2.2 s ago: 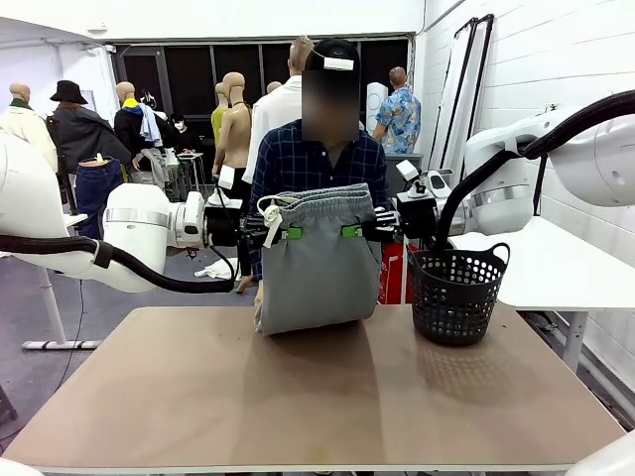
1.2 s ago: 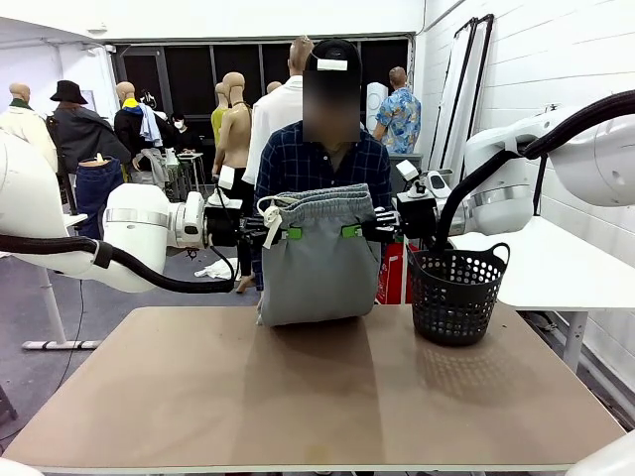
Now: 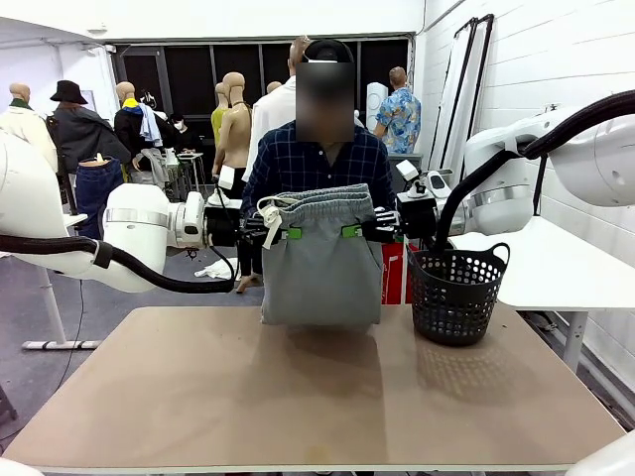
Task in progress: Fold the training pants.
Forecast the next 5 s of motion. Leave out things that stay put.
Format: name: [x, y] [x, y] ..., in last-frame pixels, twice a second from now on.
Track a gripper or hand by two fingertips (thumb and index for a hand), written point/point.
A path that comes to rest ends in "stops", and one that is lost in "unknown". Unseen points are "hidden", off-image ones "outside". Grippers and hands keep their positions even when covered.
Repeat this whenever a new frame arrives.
hand on the left: [283, 264]/[285, 276] [282, 251]/[287, 261] [284, 243]/[289, 252] [284, 232]/[290, 238] [286, 212]/[293, 212] [290, 196]/[295, 188] [288, 193]/[295, 191] [285, 189]/[292, 192] [287, 186]/[295, 189] [290, 187]/[299, 190] [285, 188]/[292, 190]
hand on the right: [357, 259]/[357, 272] [357, 247]/[353, 257] [358, 238]/[353, 247] [357, 227]/[352, 233] [356, 208]/[350, 207] [357, 191]/[351, 182] [361, 192]/[358, 187] [354, 190]/[347, 187] [357, 188]/[349, 186] stops

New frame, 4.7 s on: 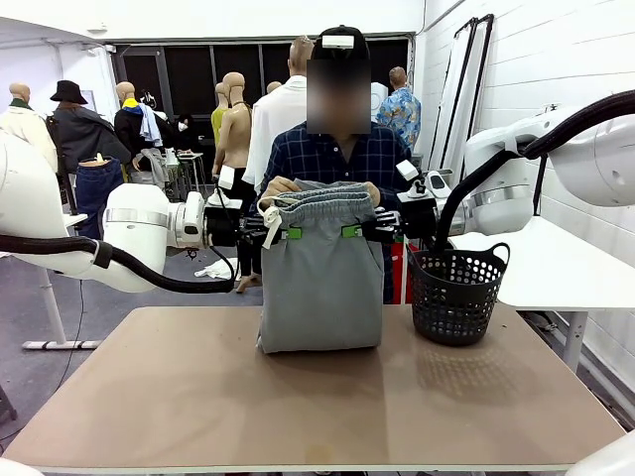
gray training pants: [320, 268] [321, 268] [322, 274] stops
hand on the left: [292, 188]/[301, 190] [281, 188]/[287, 190] [279, 190]/[280, 193] [277, 192]/[274, 196] [287, 192]/[285, 193] [303, 191]/[308, 185] [317, 191]/[327, 182] [319, 193]/[328, 194] [321, 196]/[329, 206] stops
hand on the right: [361, 188]/[355, 188] [358, 186]/[351, 184] [350, 191]/[354, 198] [342, 196]/[356, 213] [337, 199]/[352, 217] [336, 199]/[344, 216] [338, 196]/[340, 209] [357, 177]/[356, 182] [375, 158]/[372, 156] [385, 224]/[388, 234] [399, 270]/[401, 280]

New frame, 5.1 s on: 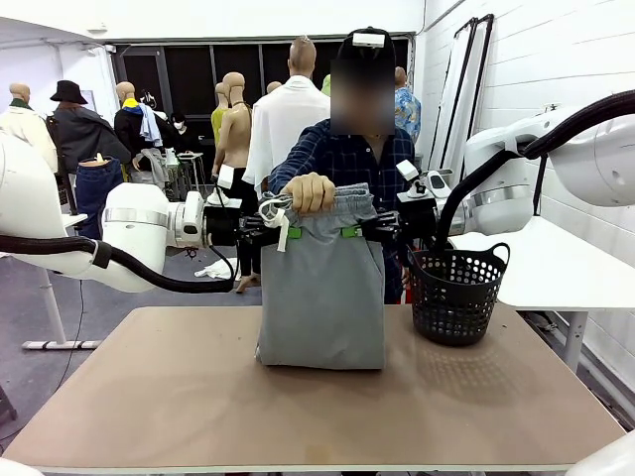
hand on the left: [320, 196]/[328, 209] [321, 197]/[329, 209] [323, 196]/[330, 208] [324, 194]/[332, 206] [325, 192]/[333, 204] [323, 192]/[331, 204] [323, 192]/[331, 205] [323, 194]/[331, 208] [325, 194]/[334, 207] [328, 192]/[339, 204] [332, 192]/[343, 205]
hand on the right: [402, 277]/[404, 287] [402, 290]/[405, 299] [401, 299]/[406, 305] stops
robot's left gripper: [301, 232]/[301, 231] [301, 233]/[301, 232] [303, 237]/[303, 232] [299, 242]/[301, 228] [295, 244]/[297, 226] [290, 242]/[290, 225] [275, 240]/[274, 222] [265, 238]/[261, 220] [257, 236]/[249, 217] [260, 237]/[252, 219] [267, 238]/[261, 219]
robot's right gripper: [342, 231]/[342, 231] [342, 231]/[342, 232] [341, 229]/[342, 234] [343, 224]/[348, 236] [347, 222]/[353, 236] [354, 218]/[357, 232] [363, 221]/[365, 235] [366, 216]/[365, 229] stops

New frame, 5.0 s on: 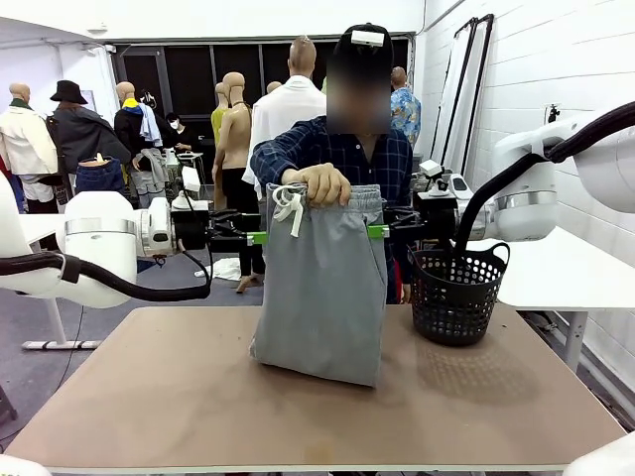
robot's left gripper: [267, 238]/[261, 219] [270, 236]/[265, 217] [273, 234]/[268, 215] [276, 233]/[272, 214] [279, 231]/[274, 213] [279, 232]/[274, 214] [281, 232]/[277, 214] [287, 232]/[284, 214] [295, 236]/[294, 218] [291, 236]/[293, 218] [285, 234]/[290, 216]
robot's right gripper: [364, 219]/[367, 231] [367, 219]/[372, 230] [361, 218]/[366, 230] [355, 222]/[361, 234] [359, 221]/[361, 235] [364, 220]/[358, 238] [356, 227]/[353, 241] [350, 221]/[347, 235] [336, 222]/[337, 232] [338, 225]/[343, 235] [338, 225]/[344, 235]

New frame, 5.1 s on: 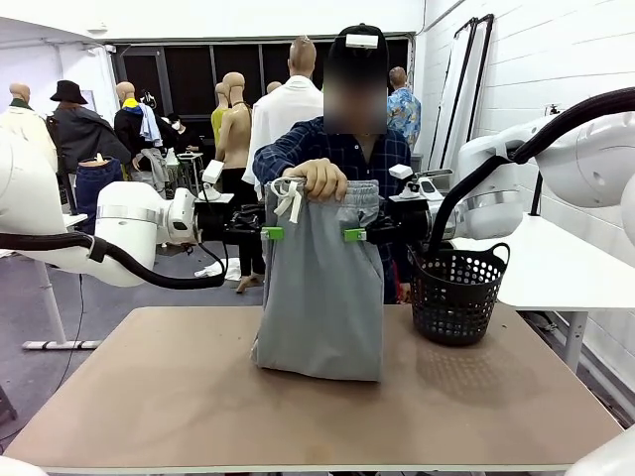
hand on the left: [329, 187]/[339, 200] [328, 186]/[338, 199] [327, 185]/[337, 198] [329, 186]/[339, 199] [326, 184]/[335, 197] [326, 186]/[335, 199] [325, 188]/[335, 201] [326, 189]/[337, 200] [327, 184]/[343, 179] [318, 194]/[336, 178] [303, 229]/[313, 231]
robot's left gripper: [284, 234]/[291, 216] [286, 238]/[293, 220] [306, 230]/[309, 214] [310, 227]/[314, 213] [316, 224]/[317, 216] [315, 221]/[315, 220] [314, 230]/[314, 229] stops
robot's right gripper: [338, 225]/[344, 235] [335, 224]/[342, 234] [334, 221]/[340, 231] [332, 218]/[337, 228] [327, 220]/[329, 224] [328, 222]/[329, 223] [329, 228]/[330, 229] stops

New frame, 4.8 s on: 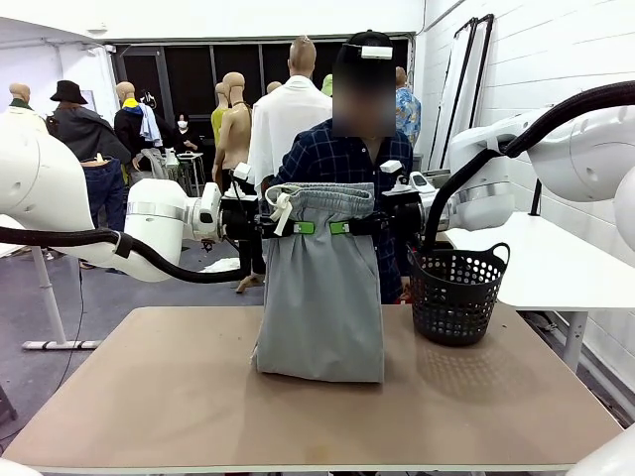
gray training pants: [320, 284] [320, 284] [320, 284] [320, 284] [320, 284] [318, 280] [317, 276] [314, 257] [311, 236] [309, 231] [309, 251]
black perforated basket: [457, 295] [457, 295] [456, 294] [451, 292] [447, 290] [449, 269] [454, 242] [476, 229] [498, 222] [503, 230] [503, 231]
hand on the left: [304, 216]/[316, 214] [303, 247]/[310, 255] [300, 272]/[304, 288] [292, 275]/[295, 291] [284, 277]/[286, 294] [308, 280]/[311, 296] [339, 282]/[345, 298] [348, 281]/[355, 297] [350, 279]/[358, 296] [346, 279]/[354, 295] [340, 280]/[348, 296]
hand on the right: [404, 292]/[409, 300] [407, 292]/[412, 301] [412, 289]/[418, 297] [423, 270]/[432, 276] [433, 251]/[446, 255] [433, 234]/[445, 239] [430, 217]/[440, 225] [449, 206]/[453, 219] [472, 199]/[470, 217] [470, 216]/[467, 227] [428, 252]/[424, 265]
robot's left gripper: [314, 228]/[314, 227] [314, 228]/[314, 227] [314, 228]/[314, 227] [314, 228]/[314, 227] [314, 228]/[314, 227] [314, 228]/[314, 227] [308, 222]/[308, 221] [307, 200]/[307, 199] [305, 164]/[305, 163] [302, 169]/[301, 168] [299, 194]/[299, 193]
robot's right gripper: [329, 228]/[330, 229] [329, 228]/[330, 229] [329, 228]/[330, 229] [329, 228]/[330, 229] [329, 228]/[330, 229] [329, 228]/[330, 229] [323, 221]/[324, 222] [321, 198]/[321, 199] [314, 164]/[314, 165] [311, 169]/[312, 171] [312, 195]/[312, 197]

